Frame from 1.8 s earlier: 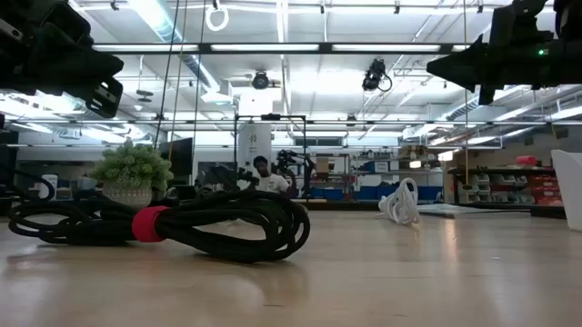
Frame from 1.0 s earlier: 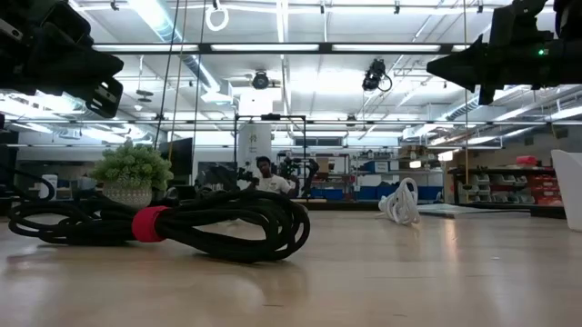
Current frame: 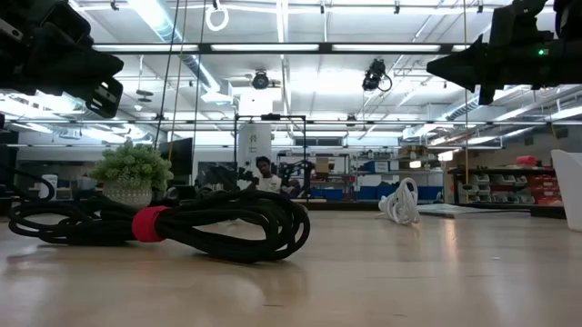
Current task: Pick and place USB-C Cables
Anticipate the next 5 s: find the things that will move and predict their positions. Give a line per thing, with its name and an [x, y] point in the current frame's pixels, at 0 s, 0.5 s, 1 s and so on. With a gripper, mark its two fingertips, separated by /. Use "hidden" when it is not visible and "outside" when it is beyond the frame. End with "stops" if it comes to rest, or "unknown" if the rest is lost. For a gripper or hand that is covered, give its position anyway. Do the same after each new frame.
robot's right gripper: [426, 66]/[426, 67] [426, 66]/[426, 67] [426, 66]/[426, 67] [439, 28]/[440, 30] [404, 40]/[404, 40] [381, 114]/[383, 116] [391, 159]/[392, 159] [421, 188]/[397, 184] [414, 199]/[379, 189] [417, 208]/[385, 202] [412, 210]/[392, 207]

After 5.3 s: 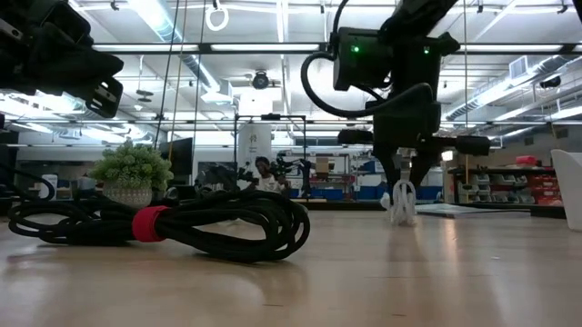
coiled white cable: [401, 203] [398, 150] [475, 88] [537, 78] [560, 97] [579, 115] [578, 130] hidden hidden hidden hidden
robot's right gripper: [406, 207]/[396, 205] [405, 156]/[398, 155] [481, 93]/[473, 95] [578, 55]/[568, 59] outside outside outside outside [505, 11]/[495, 40] [308, 89]/[310, 102] [256, 154]/[261, 158]

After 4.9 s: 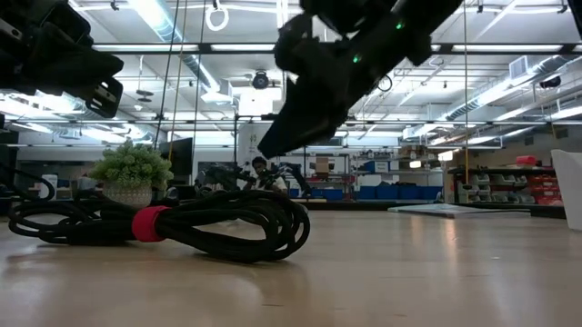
coiled black cable with black strap: [235, 205] [235, 205] [244, 205] [257, 197] [297, 130] [398, 81] [512, 74] [562, 69] [573, 95] hidden hidden
robot's right gripper: [260, 147]/[265, 152] [266, 199]/[270, 196] [283, 210]/[284, 207] [291, 211]/[291, 211] [327, 143]/[327, 143] [462, 85]/[462, 86] outside outside outside outside outside

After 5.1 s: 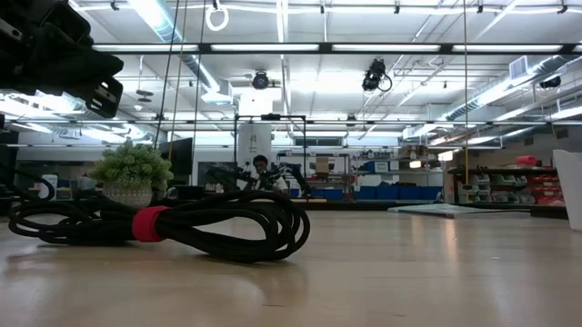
coiled black cable with red strap: [160, 225] [160, 225] [160, 225] [160, 225] [160, 225] [160, 225] [160, 225] [160, 225] [160, 225] [160, 225] [171, 216]
robot's left gripper: [118, 65]/[116, 63] [118, 65]/[116, 63] [118, 65]/[116, 63] [118, 65]/[116, 63] [118, 65]/[116, 63] [124, 26]/[122, 23] outside [189, 3]/outside [239, 86]/[236, 80] [287, 125]/[274, 105] [246, 191]/[220, 191]
robot's right gripper: outside outside outside [492, 39]/[491, 46] outside outside/[362, 5] outside/[362, 13] outside/[363, 14] [416, 22]/[409, 33] [441, 20]/[432, 32] [442, 9]/[433, 23]

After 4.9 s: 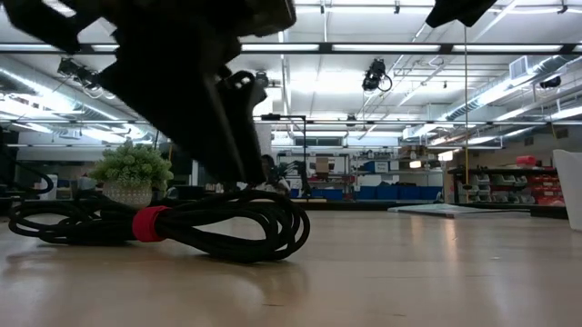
coiled black cable with red strap: [160, 225] [245, 155] [323, 89] [370, 46] [408, 10] [412, 7] [451, 9] [514, 16] [551, 20] hidden [567, 155]
robot's left gripper: [255, 181]/[230, 179] [234, 214]/[214, 217] outside outside outside outside outside outside outside outside outside
robot's right gripper: [439, 11]/[430, 25] outside/[434, 9] outside/[425, 6] outside outside outside outside [502, 33]/[497, 43] outside outside outside

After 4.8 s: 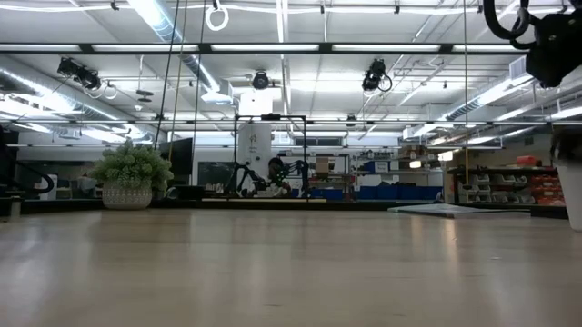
coiled black cable with red strap: [569, 147] [564, 167] [566, 186] [568, 204] [570, 217] [571, 205] [573, 193] [564, 134] [577, 151] hidden hidden
robot's right gripper: outside outside outside outside outside outside outside outside outside outside [536, 70]/[522, 77]

